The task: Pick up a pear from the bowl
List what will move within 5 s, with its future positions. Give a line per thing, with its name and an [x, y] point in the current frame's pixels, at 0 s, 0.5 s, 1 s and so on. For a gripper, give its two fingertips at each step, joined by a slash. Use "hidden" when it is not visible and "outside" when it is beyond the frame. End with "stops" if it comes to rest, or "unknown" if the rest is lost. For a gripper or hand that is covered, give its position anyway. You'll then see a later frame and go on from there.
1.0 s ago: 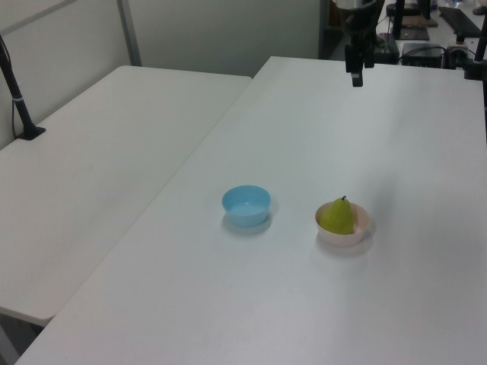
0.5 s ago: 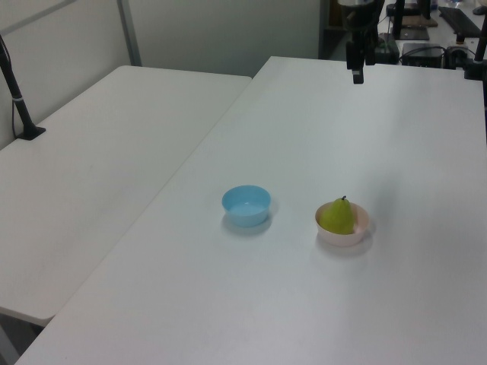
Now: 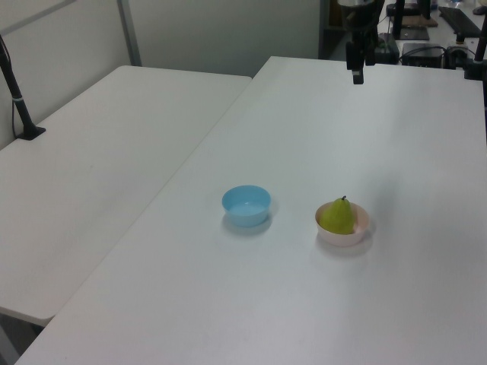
green pear: [337, 217] [337, 217] [337, 217] [337, 217] [337, 218] [335, 201] [331, 171] [335, 134] [333, 142] [332, 161] [332, 161]
gripper: [370, 67]/[359, 84] [361, 91]/[354, 109] [348, 151]/[348, 173] [342, 193]/[344, 218] [340, 212]/[342, 238] [340, 213]/[341, 236] [336, 169]/[334, 189] [341, 135]/[335, 152] [340, 142]/[333, 158] [339, 156]/[334, 174] [333, 133]/[325, 153]

